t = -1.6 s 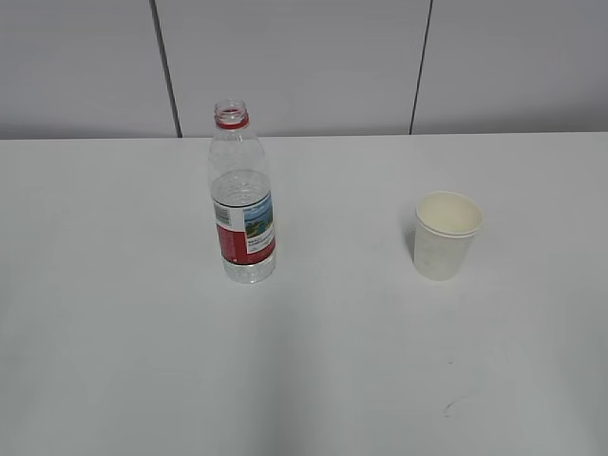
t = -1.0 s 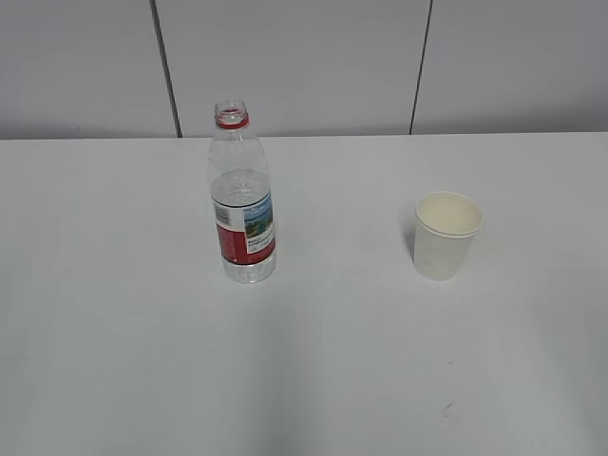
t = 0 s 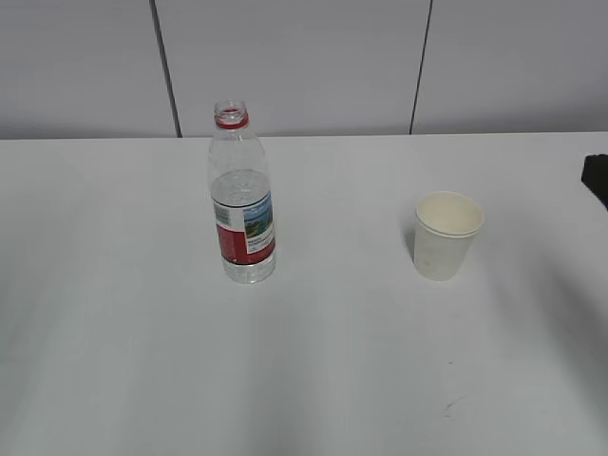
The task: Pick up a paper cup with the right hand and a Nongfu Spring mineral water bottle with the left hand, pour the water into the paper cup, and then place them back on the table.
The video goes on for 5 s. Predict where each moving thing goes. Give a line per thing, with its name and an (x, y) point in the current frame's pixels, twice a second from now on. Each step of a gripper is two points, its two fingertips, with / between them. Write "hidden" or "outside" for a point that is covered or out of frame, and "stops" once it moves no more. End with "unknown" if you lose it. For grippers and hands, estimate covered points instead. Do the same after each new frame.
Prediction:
robot's left gripper: outside outside (1, 167)/(51, 182) (6, 166)/(54, 181) (6, 167)/(55, 181) (7, 167)/(55, 181) (15, 169)/(61, 185) (15, 165)/(61, 182) (22, 167)/(67, 185) (68, 208)/(105, 229) (96, 237)/(135, 257)
robot's right gripper: (593, 165)/outside (549, 169)/outside (480, 219)/(531, 205) (472, 272)/(519, 263) (470, 283)/(516, 276) (469, 281)/(518, 274) (451, 266)/(498, 257) (427, 254)/(470, 245) (414, 242)/(454, 232) (416, 242)/(449, 233) (416, 242)/(449, 233)

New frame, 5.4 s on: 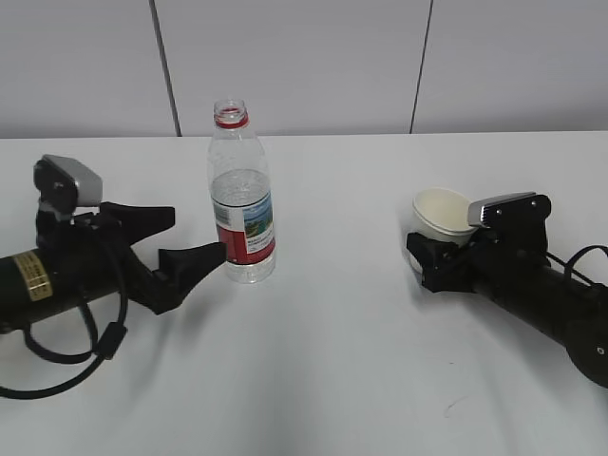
clear water bottle with red label: (242, 198) (242, 198) (241, 197) (237, 191) (227, 177) (213, 166) (206, 160) (197, 152) (195, 146) (195, 143) (195, 139)
white paper cup: (441, 232) (441, 232) (441, 232) (425, 241) (387, 262) (349, 264) (327, 247) (316, 241) (309, 237) (307, 246) (306, 251)
robot's left gripper: (182, 224)/(216, 249) (232, 203)/(264, 224) (253, 198)/(277, 214) (253, 199)/(274, 211) (237, 174)/(258, 191) (224, 160)/(243, 185) (219, 142)/(237, 172) (211, 132)/(225, 164) (206, 125)/(217, 158) (203, 123)/(211, 156) (202, 113)/(209, 147)
robot's right gripper: (416, 242)/(449, 233) (416, 241)/(449, 233) (416, 241)/(449, 233) (393, 257)/(422, 243) (362, 273)/(385, 251) (319, 281)/(341, 257) (299, 263)/(320, 240) (295, 257)/(316, 235) (288, 255)/(307, 233) (287, 263)/(305, 241) (287, 270)/(304, 247)

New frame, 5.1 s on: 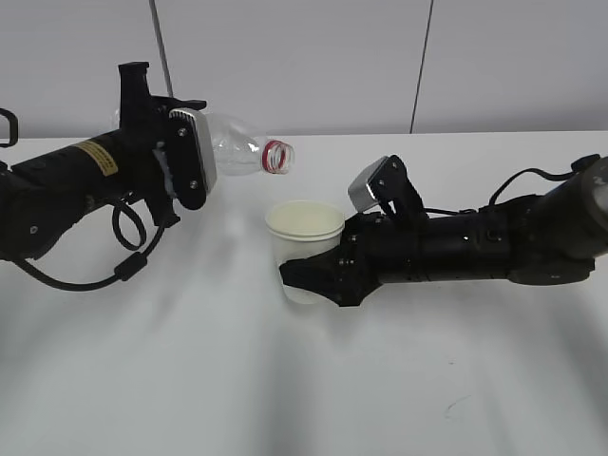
clear water bottle with red label: (195, 138) (195, 135) (195, 134) (195, 133) (195, 133) (195, 131) (195, 130) (194, 129) (193, 128) (189, 125) (182, 121)
white paper cup: (306, 252) (305, 253) (305, 253) (305, 253) (305, 253) (305, 254) (305, 256) (305, 256) (305, 256) (306, 248) (310, 234)
robot's left gripper: (202, 112)/(209, 146) (203, 106)/(208, 140) (203, 106)/(207, 139) (203, 106)/(207, 139) (203, 106)/(206, 139) (204, 101)/(206, 134) (204, 100)/(206, 133) (203, 98)/(206, 132) (202, 98)/(205, 131) (195, 94)/(199, 128) (188, 93)/(198, 127)
robot's right gripper: (287, 270)/(304, 247) (286, 271)/(305, 247) (287, 271)/(304, 248) (287, 271)/(304, 248) (287, 271)/(304, 248) (287, 271)/(305, 248) (287, 273)/(305, 249) (287, 273)/(305, 250) (288, 273)/(305, 249) (288, 270)/(305, 243) (290, 252)/(309, 227)

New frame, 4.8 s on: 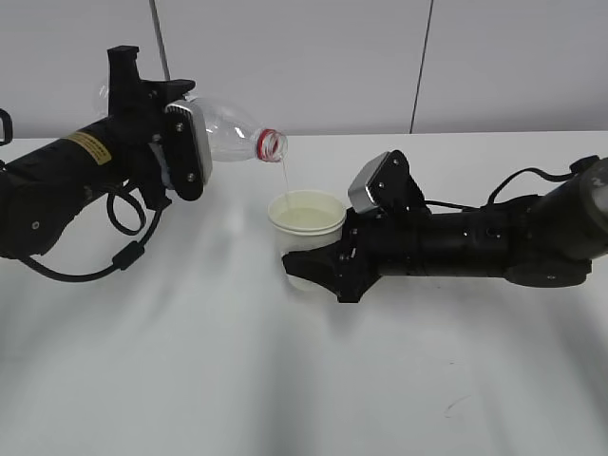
clear water bottle with red label: (185, 123) (178, 116) (174, 111) (165, 110) (164, 120) (158, 121) (152, 123) stops
white paper cup: (308, 240) (312, 225) (321, 206) (330, 191) (351, 178) (385, 166) (403, 177) (413, 189) stops
robot's left gripper: (190, 93)/(197, 127) (179, 93)/(198, 124) (169, 109)/(197, 130) (168, 121)/(198, 129) (169, 130)/(198, 137) (166, 130)/(195, 136) (152, 132)/(181, 138) stops
robot's right gripper: (289, 258)/(307, 232) (293, 240)/(314, 216) (299, 221)/(322, 201) (307, 204)/(333, 186) (327, 190)/(356, 176) (363, 176)/(396, 167) (380, 188)/(414, 181) (394, 201)/(428, 198) (395, 199)/(429, 196) (388, 208)/(432, 205) (387, 210)/(430, 207)

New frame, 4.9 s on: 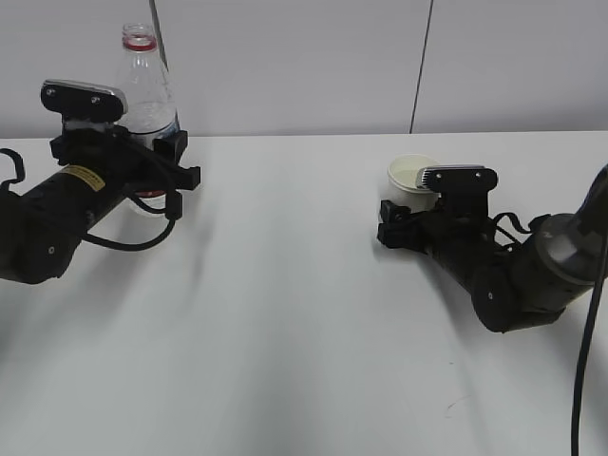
clear water bottle with red label: (149, 124) (149, 125) (150, 136) (142, 149) (136, 158) stops
robot's left gripper: (152, 132)/(181, 138) (152, 133)/(181, 139) (154, 146)/(182, 152) (144, 162)/(173, 165) (139, 166)/(168, 167) (139, 166)/(176, 169) (134, 165)/(175, 167) (113, 166)/(157, 170) (99, 198)/(145, 202) (75, 239)/(123, 244) (1, 312)/(58, 318)
robot's right gripper: (387, 208)/(431, 206) (392, 217)/(436, 212) (410, 226)/(456, 219) (421, 223)/(468, 215) (422, 225)/(468, 217) (422, 224)/(469, 217) (422, 224)/(469, 217) (426, 239)/(473, 231) (433, 231)/(482, 223) (466, 256)/(520, 249) (522, 278)/(587, 275)

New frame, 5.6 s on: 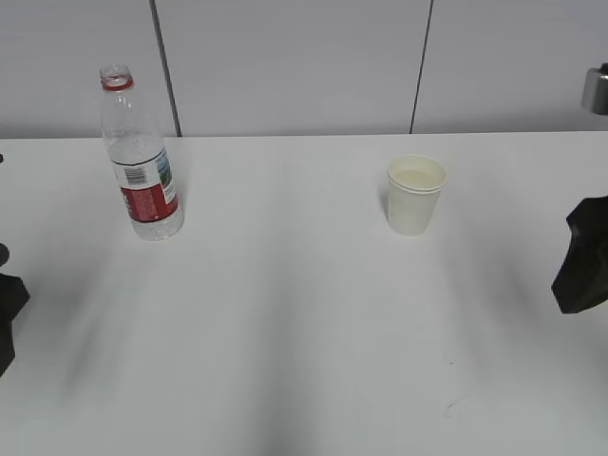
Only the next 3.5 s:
robot's right gripper: (565, 290)/outside (550, 288)/outside outside outside stops

